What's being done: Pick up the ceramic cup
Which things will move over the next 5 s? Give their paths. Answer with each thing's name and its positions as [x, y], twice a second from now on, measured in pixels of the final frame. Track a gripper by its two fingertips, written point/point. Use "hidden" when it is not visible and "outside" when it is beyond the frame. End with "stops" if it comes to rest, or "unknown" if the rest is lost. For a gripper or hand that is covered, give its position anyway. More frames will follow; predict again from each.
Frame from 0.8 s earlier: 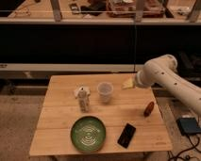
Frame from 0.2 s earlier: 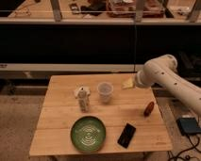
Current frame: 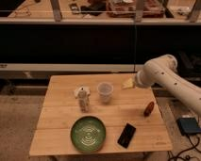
translucent plastic cup: [105, 92] [105, 92] [105, 92] [105, 92] [105, 92] [105, 92] [105, 92] [105, 92] [104, 91] [102, 91] [106, 86]
robot's right gripper: [143, 88]/[123, 89] [143, 88]/[123, 89] [143, 88]/[123, 89] [143, 87]/[123, 88] [134, 81]/[115, 82] [129, 80]/[111, 80] [121, 85]/[106, 85] [116, 87]/[109, 86] [114, 89]/[107, 89] [112, 90]/[104, 91] [108, 89]/[107, 90]

